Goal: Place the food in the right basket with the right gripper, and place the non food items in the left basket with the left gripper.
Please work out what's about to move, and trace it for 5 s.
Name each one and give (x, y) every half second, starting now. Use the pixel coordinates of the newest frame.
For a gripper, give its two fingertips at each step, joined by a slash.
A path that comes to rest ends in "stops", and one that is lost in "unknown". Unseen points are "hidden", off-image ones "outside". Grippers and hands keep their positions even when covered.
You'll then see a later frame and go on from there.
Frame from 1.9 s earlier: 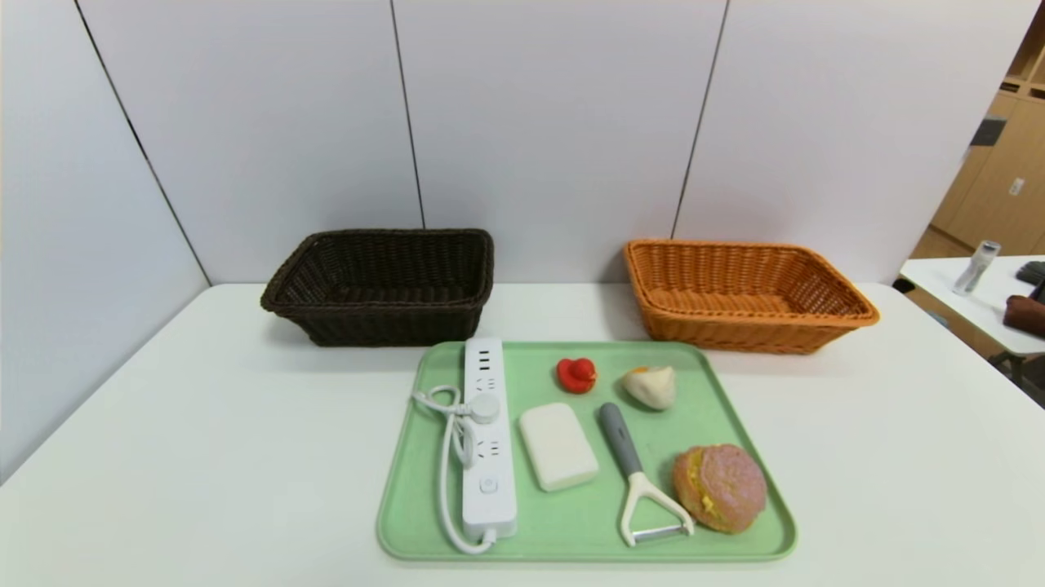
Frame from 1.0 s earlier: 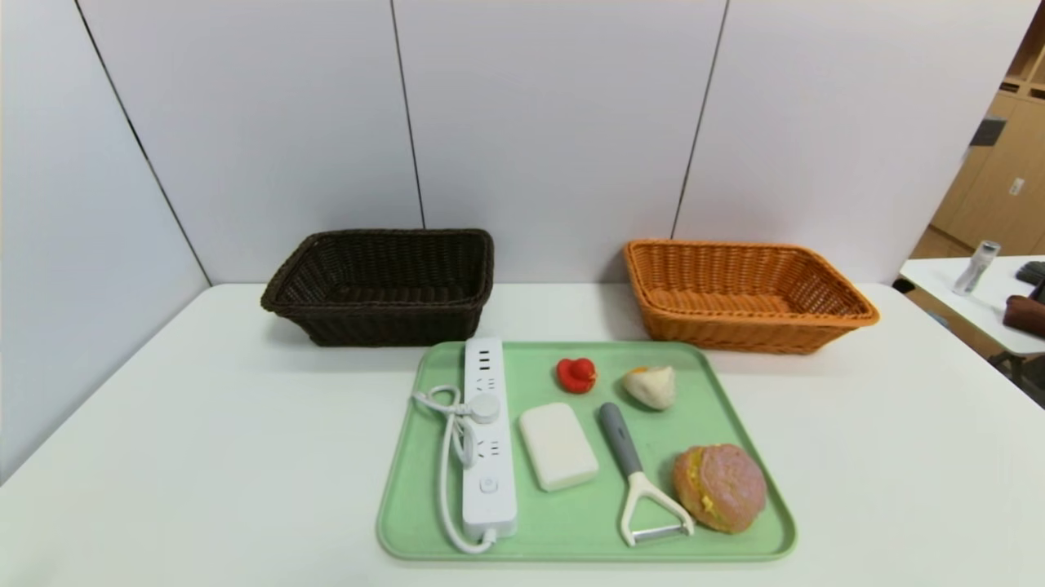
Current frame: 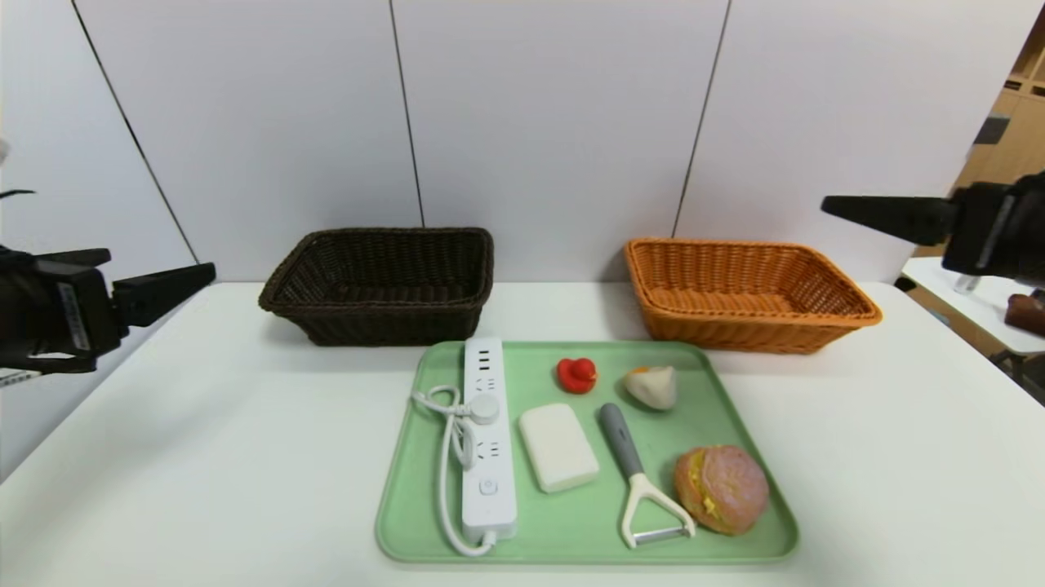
toy hamburger: (720, 488) (720, 488) (720, 488) (720, 488) (720, 488) (720, 488) (714, 475) (713, 393) (758, 236) (759, 226) (781, 267)
robot's left gripper: (106, 263)/(202, 274) (160, 284)/(246, 296) (162, 289)/(248, 300) (161, 299)/(247, 311) (160, 307)/(246, 319) (159, 309)/(245, 320) (158, 315)/(244, 327) (156, 316)/(243, 327) (155, 317)/(242, 329) (149, 318)/(238, 330) (139, 321)/(228, 332)
robot's right gripper: (841, 209)/(907, 213) (724, 357)/(785, 345) (723, 458)/(782, 429) (723, 495)/(781, 461) (711, 510)/(769, 473) (705, 499)/(746, 472) (705, 496)/(731, 476) (691, 408)/(716, 388) (746, 241)/(775, 236) (751, 224)/(780, 224) (772, 264)/(801, 264)

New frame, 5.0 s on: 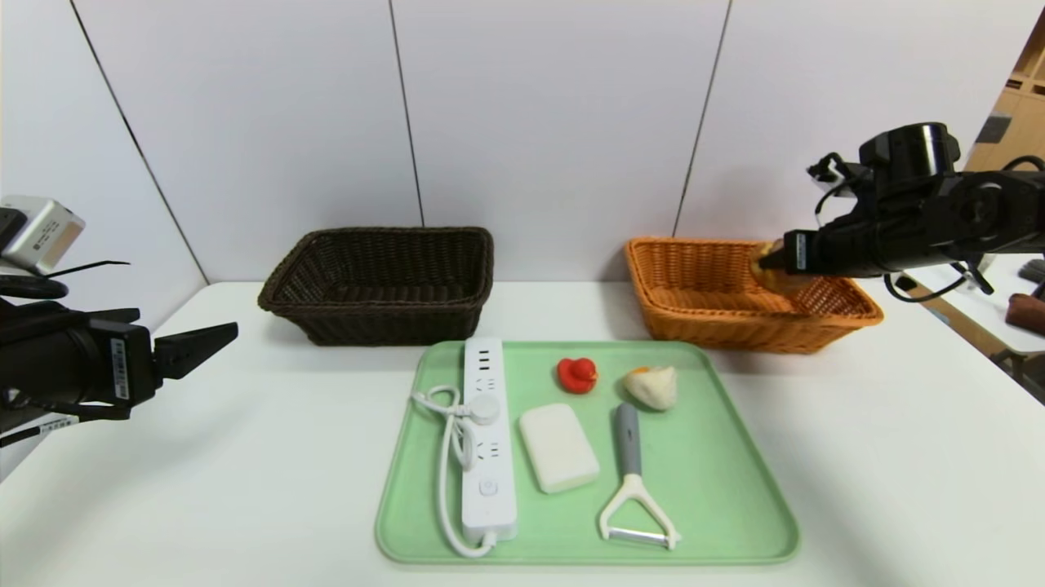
toy hamburger: (781, 267) (788, 282) (785, 280) (780, 282) (769, 290) stops
robot's left gripper: (139, 321)/(228, 332) (137, 325)/(227, 336) (134, 331)/(225, 343) (132, 333)/(223, 344) (131, 335)/(222, 346) (130, 335)/(221, 346) (130, 339)/(221, 351) (123, 342)/(216, 354) (119, 332)/(213, 342) (109, 291)/(204, 295) (113, 295)/(206, 296)
robot's right gripper: (772, 264)/(801, 264) (774, 283)/(804, 284) (770, 279)/(799, 279) (766, 277)/(803, 278) (759, 279)/(812, 280) (755, 252)/(815, 254) (694, 239)/(762, 246) (674, 318)/(745, 316) (658, 369)/(730, 361) (640, 389)/(709, 378) (624, 382)/(690, 373)

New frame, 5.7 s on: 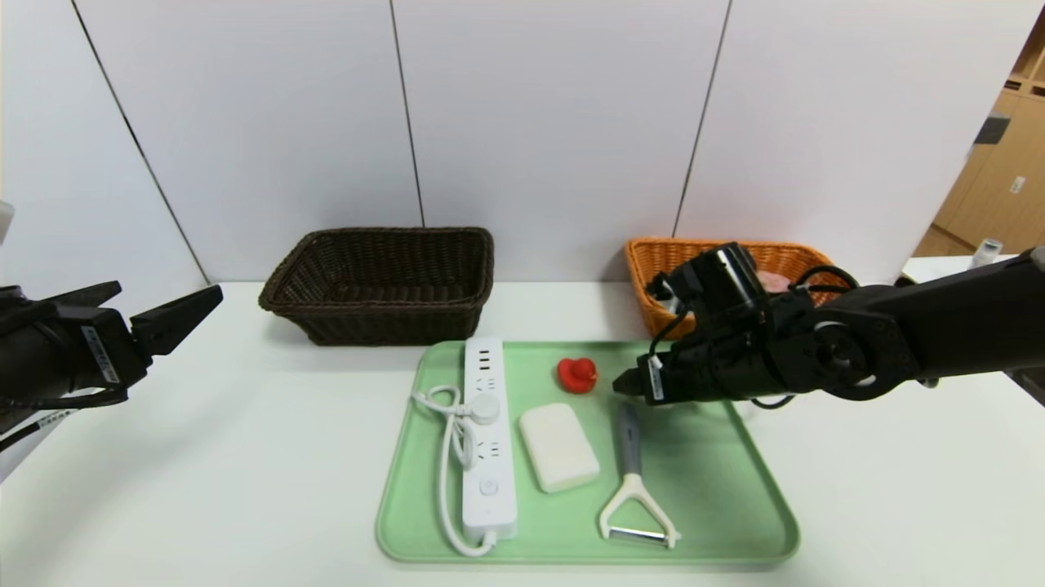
white and orange bun: (650, 386) (656, 382) (657, 309) (692, 232) (701, 259) (704, 284) (695, 293) (686, 302) hidden (684, 303) hidden
robot's left gripper: (120, 296)/(212, 298) (122, 298)/(213, 300) (125, 302)/(215, 304) (128, 309)/(218, 310) (128, 309)/(218, 310) (129, 310)/(219, 312) (129, 315)/(219, 316) (128, 318)/(218, 319) (128, 320)/(218, 321) stops
robot's right gripper: (624, 388)/(686, 378) (647, 383)/(664, 380) (645, 317)/(650, 317) (692, 216)/(697, 217) (696, 254)/(700, 254) (689, 276)/(711, 277) (678, 272)/(725, 274) (664, 280)/(726, 283) (636, 369)/(710, 366) (620, 420)/(696, 407) (613, 435)/(688, 419)

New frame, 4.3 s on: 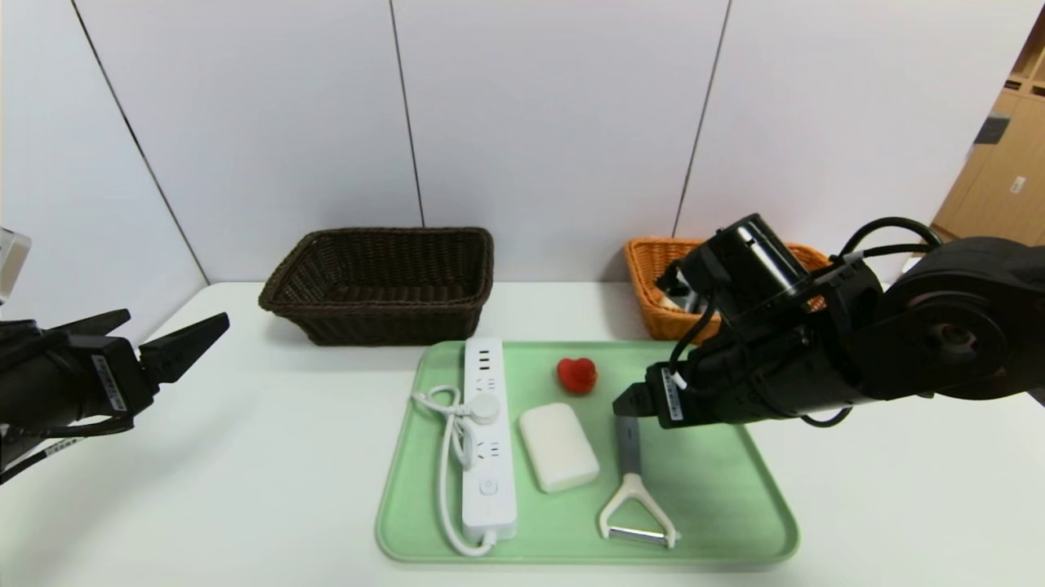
grey-handled peeler: (633, 481) (633, 481) (633, 481) (633, 481) (647, 476) (651, 457) (608, 361) (539, 203) (468, 170) (431, 206) (434, 250)
robot's right gripper: (627, 409)/(703, 399) (614, 429)/(689, 414) (610, 450)/(684, 432) (613, 456)/(668, 439) (636, 455)/(648, 451) (635, 447)/(647, 443) (620, 356)/(633, 354) (568, 173)/(582, 172) (453, 147)/(468, 145) (433, 198)/(446, 194) (435, 222)/(454, 215)

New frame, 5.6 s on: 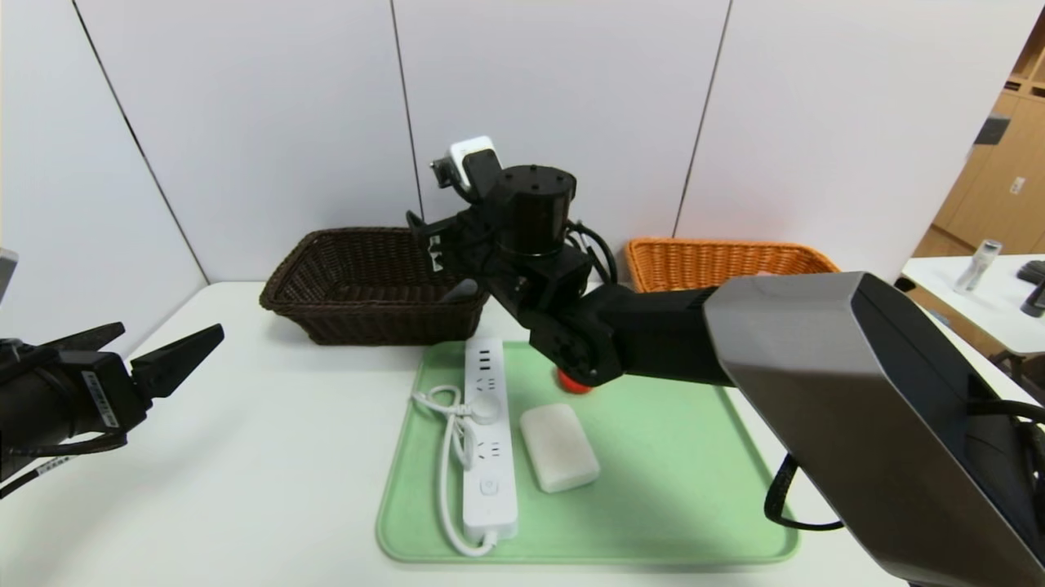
robot's left gripper: (123, 337)/(213, 336) (115, 315)/(205, 312) (154, 255)/(237, 247) (273, 249)/(358, 240) (389, 333)/(472, 345) (397, 353)/(462, 406) (420, 347)/(431, 443) (415, 371)/(421, 467) (423, 375)/(430, 462) (430, 374)/(438, 457) (431, 396)/(435, 442)
robot's right gripper: (416, 215)/(472, 197) (451, 129)/(524, 114) (594, 69)/(678, 56) (775, 132)/(866, 121) (841, 161)/(940, 151) (834, 184)/(930, 173) (832, 200)/(928, 189) (837, 197)/(933, 187) (846, 188)/(943, 181) stops

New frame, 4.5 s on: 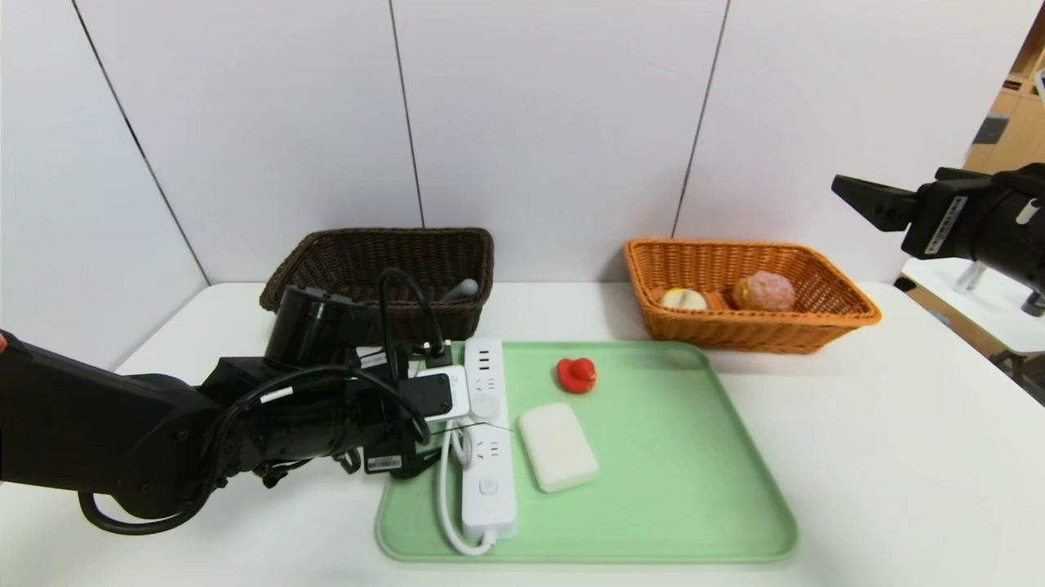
white power strip: (477, 444) (477, 444) (482, 445) (495, 419) (509, 389) (523, 359) (484, 177) (411, 154) (424, 201) (417, 219) (410, 237)
robot's left gripper: (430, 374)/(438, 457) (431, 398)/(435, 441) (432, 422)/(432, 425) (447, 432)/(447, 435) (453, 399)/(453, 402) (451, 331)/(451, 335) (405, 160)/(407, 162) (342, 159)/(345, 160) (368, 199)/(370, 200) (364, 223)/(366, 224) (366, 236)/(368, 238)
robot's right gripper: (847, 187)/(942, 181) (846, 190)/(942, 183) (847, 195)/(941, 187) (843, 201)/(937, 193) (836, 214)/(928, 205) (824, 226)/(914, 216) (819, 231)/(907, 221) (820, 228)/(909, 219) (821, 232)/(910, 222) (819, 236)/(907, 227) (812, 241)/(899, 231)

